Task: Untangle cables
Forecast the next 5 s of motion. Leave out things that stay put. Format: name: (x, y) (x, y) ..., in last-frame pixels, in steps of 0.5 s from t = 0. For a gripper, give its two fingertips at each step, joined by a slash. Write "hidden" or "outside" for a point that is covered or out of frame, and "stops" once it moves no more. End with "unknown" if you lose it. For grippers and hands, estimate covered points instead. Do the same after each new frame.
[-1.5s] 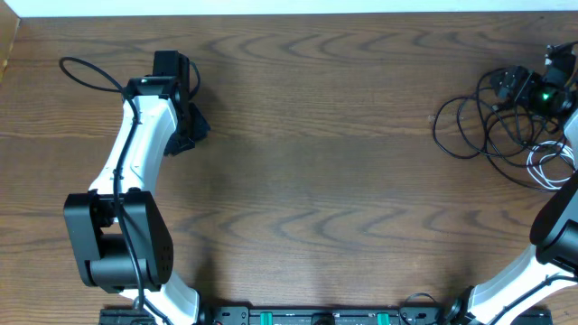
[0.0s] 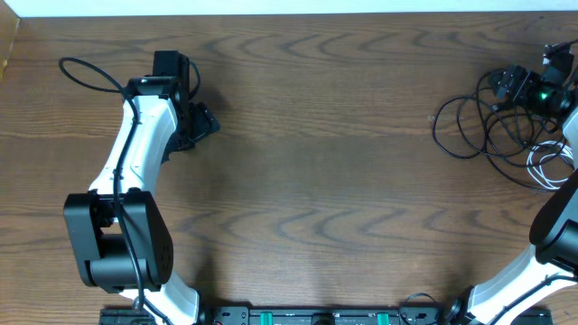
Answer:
robot's left gripper: (168, 154)/(204, 132) (168, 154)/(204, 132) (168, 154)/(204, 132) (151, 137)/(190, 110) (147, 130)/(186, 102) (173, 145)/(207, 123) (181, 186)/(213, 165) (174, 206)/(206, 185) (171, 222)/(204, 200) (160, 199)/(200, 185) (157, 187)/(204, 182)

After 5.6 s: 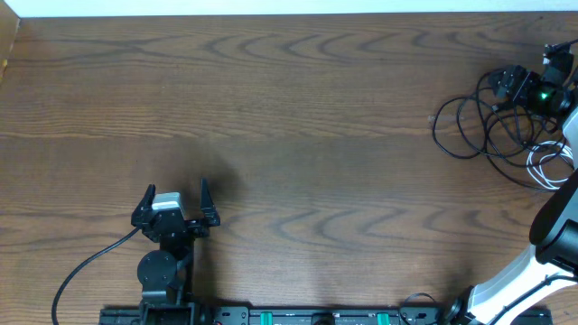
robot's right gripper: (493, 74)/(525, 89) (493, 74)/(525, 89) (493, 74)/(525, 89) (493, 74)/(525, 89) (490, 77)/(522, 92) (510, 45)/(552, 55) (429, 97)/(469, 96) (391, 204)/(426, 205) (404, 177)/(443, 174) (412, 193)/(453, 193) (416, 197)/(458, 198)

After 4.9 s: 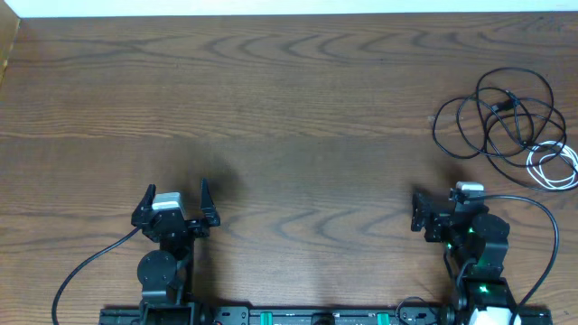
robot's right gripper: (416, 196)/(457, 197) (413, 192)/(458, 189) (416, 188)/(463, 184) (422, 184)/(472, 178) stops

